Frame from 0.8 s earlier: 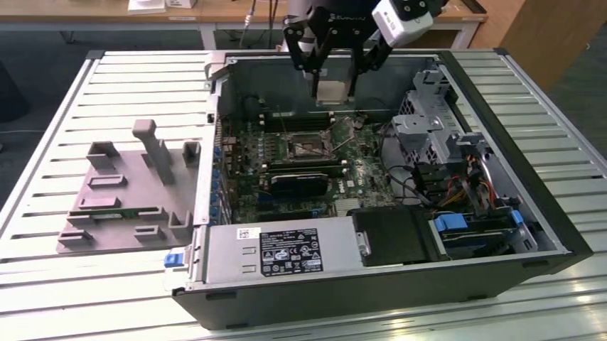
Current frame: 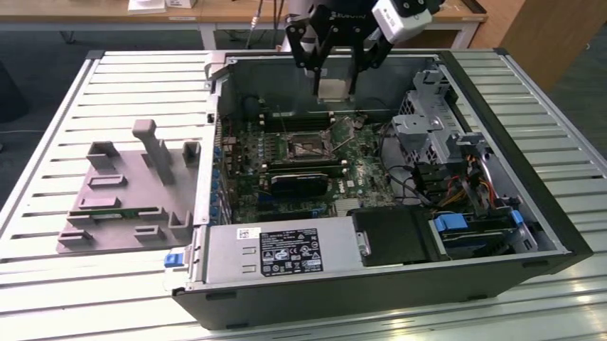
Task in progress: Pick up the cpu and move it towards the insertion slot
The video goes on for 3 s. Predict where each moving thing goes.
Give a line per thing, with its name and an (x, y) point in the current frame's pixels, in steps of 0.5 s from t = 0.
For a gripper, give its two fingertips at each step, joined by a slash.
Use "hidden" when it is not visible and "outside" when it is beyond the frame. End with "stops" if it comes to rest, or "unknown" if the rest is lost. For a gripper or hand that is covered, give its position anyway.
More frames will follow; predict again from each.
silver square CPU chip: (332, 90) (331, 84) (330, 79) (329, 74) (325, 70) (321, 67) (319, 67)
black robot gripper: (315, 96)/(351, 96) (314, 90)/(349, 90) (313, 84)/(347, 84) (312, 80)/(346, 79) (309, 76)/(342, 75) (305, 73)/(338, 72) (303, 73)/(336, 73)

